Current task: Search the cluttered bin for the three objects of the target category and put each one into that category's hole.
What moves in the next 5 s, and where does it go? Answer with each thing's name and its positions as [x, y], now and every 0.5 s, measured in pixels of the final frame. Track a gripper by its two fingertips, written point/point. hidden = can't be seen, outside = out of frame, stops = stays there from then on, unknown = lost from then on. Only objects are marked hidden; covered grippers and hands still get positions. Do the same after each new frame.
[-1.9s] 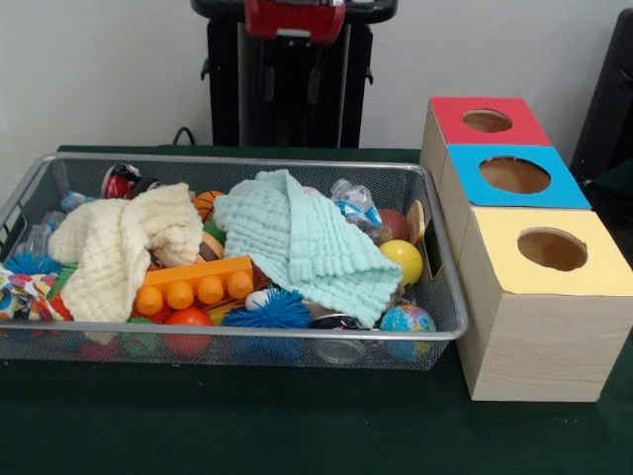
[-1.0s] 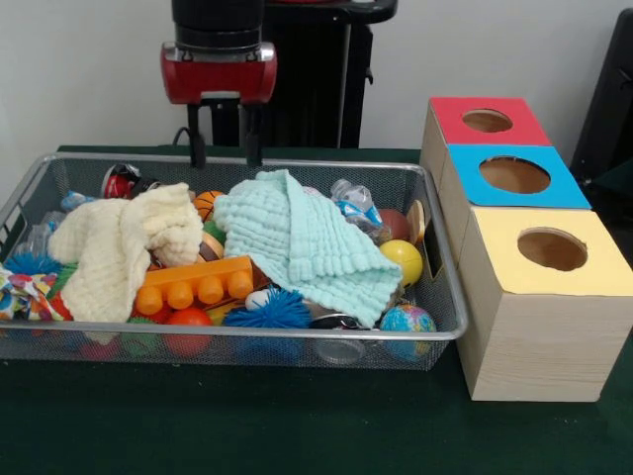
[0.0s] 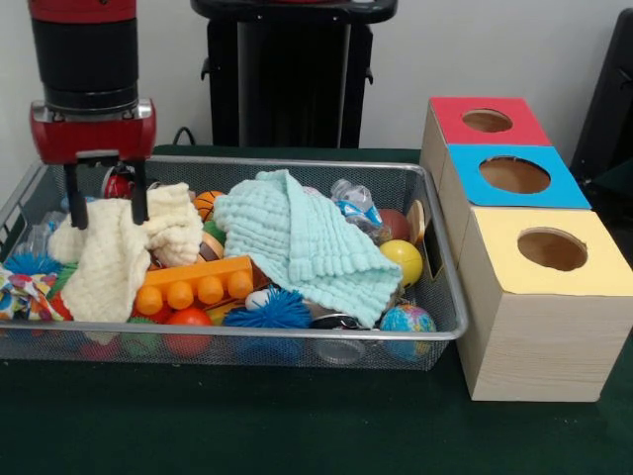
gripper: [126, 226]/[81, 230] [75, 247]/[28, 252] [26, 270]/outside [10, 297]/outside [27, 309]/outside [21, 300]/outside [30, 280]/outside [32, 278]/outside [38, 282]/outside [64, 296]/[22, 311] [71, 301]/[30, 316]

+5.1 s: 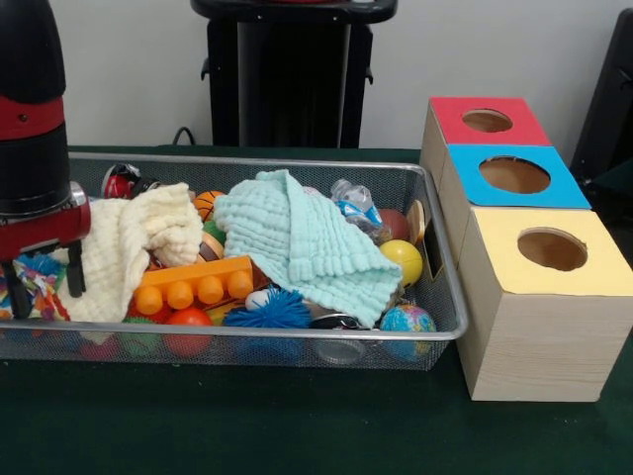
crumpled multicolored wrapping paper: [21, 294] [15, 293] [12, 277] [11, 252] [78, 213] [267, 201] [432, 185] [497, 149] [545, 149] [552, 168] [534, 185]
gripper: [68, 301]/[28, 316] [47, 304]/[23, 314] [36, 291]/[36, 291] [30, 264]/[30, 264] [94, 212]/[94, 212] [277, 208]/[277, 208] [453, 198]/[453, 198] [530, 160]/[530, 160] [574, 160]/[574, 160] [585, 181]/[585, 181] [561, 199]/[561, 199]

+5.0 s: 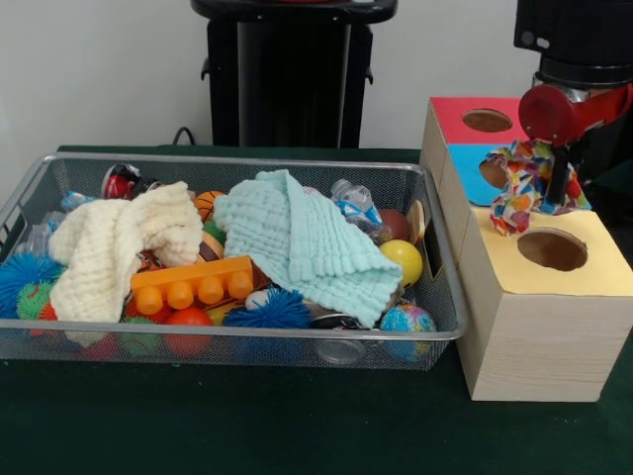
crumpled multicolored wrapping paper: [534, 185] [549, 198] [595, 232] [594, 240] [586, 244] [571, 247] [561, 249] [559, 249] [556, 248] [551, 245] [544, 242]
gripper: [561, 199]/[561, 199] [576, 214]/[576, 214] outside outside [631, 267]/[631, 267] [607, 272]/[607, 272] [587, 276]/[587, 276] [587, 276]/[587, 276] [583, 275]/[583, 275] [578, 271]/[578, 271] [567, 269]/[567, 269]

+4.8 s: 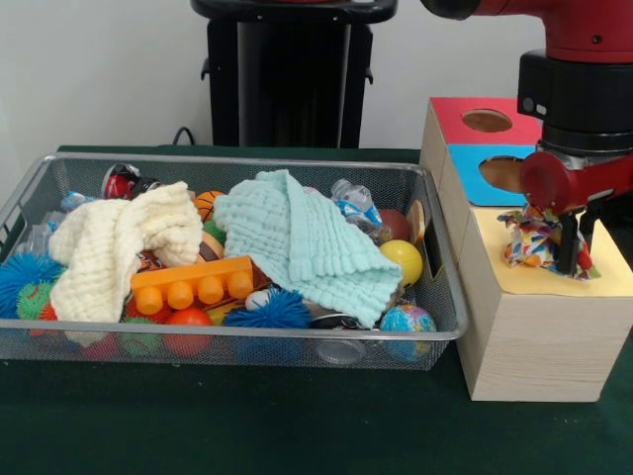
crumpled multicolored wrapping paper: [547, 243] [539, 240] [532, 240] [530, 242] [533, 243] [534, 238] [536, 226] [517, 216] [512, 213] [523, 205] [535, 205]
gripper: [573, 270]/[573, 270] [561, 267]/[561, 267] [549, 266]/[549, 266] [542, 272]/[542, 272] [544, 274]/[544, 274] [546, 266]/[546, 266] [554, 243]/[554, 243] [562, 234]/[534, 243] [557, 229]/[528, 239] [566, 218]/[537, 228] [588, 206]/[560, 215]

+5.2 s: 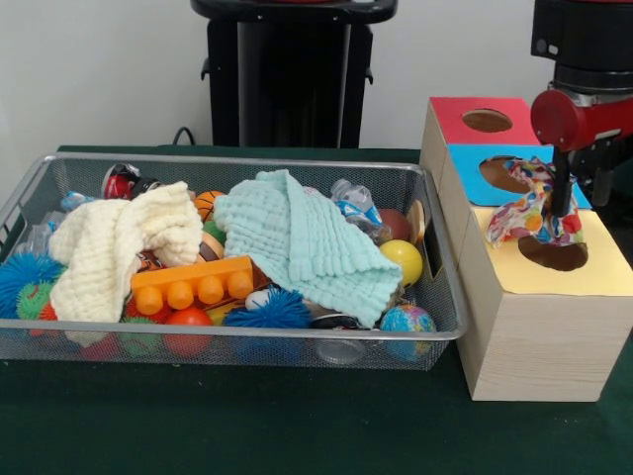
crumpled multicolored wrapping paper: [537, 208] [537, 208] [538, 208] [538, 208] [538, 208] [538, 208] [538, 208] [538, 208] [540, 214] [543, 230] [544, 238]
gripper: [592, 204]/[564, 213] [597, 197]/[569, 206] [619, 162]/[590, 171] [615, 118]/[596, 122] [541, 123]/[541, 123] [491, 132]/[491, 132] [496, 135]/[496, 135] [513, 152]/[513, 152] [514, 183]/[514, 183] [525, 198]/[525, 198] [523, 207]/[523, 207]

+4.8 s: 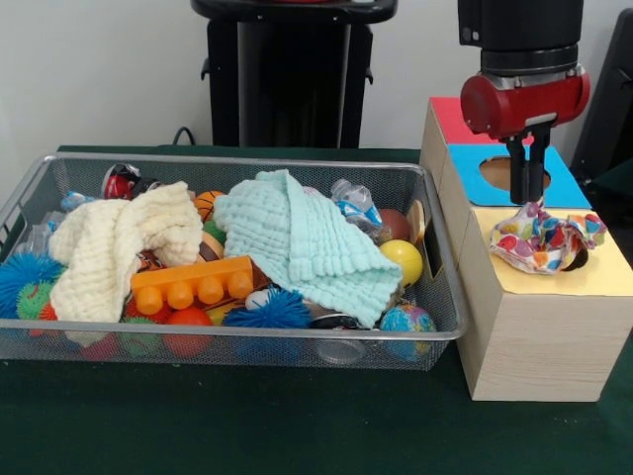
crumpled multicolored wrapping paper: [544, 239] [544, 235] [546, 237] [550, 241] [561, 246] [576, 251] [571, 252] [564, 251] stops
gripper: [525, 200]/[525, 200] [519, 214]/[519, 214] [519, 222]/[519, 222] [530, 224]/[530, 224] [541, 224]/[541, 224] [570, 259]/[570, 259] [560, 277]/[560, 277] [534, 279]/[534, 279] [531, 237]/[531, 237] [528, 191]/[528, 191] [456, 185]/[456, 185]

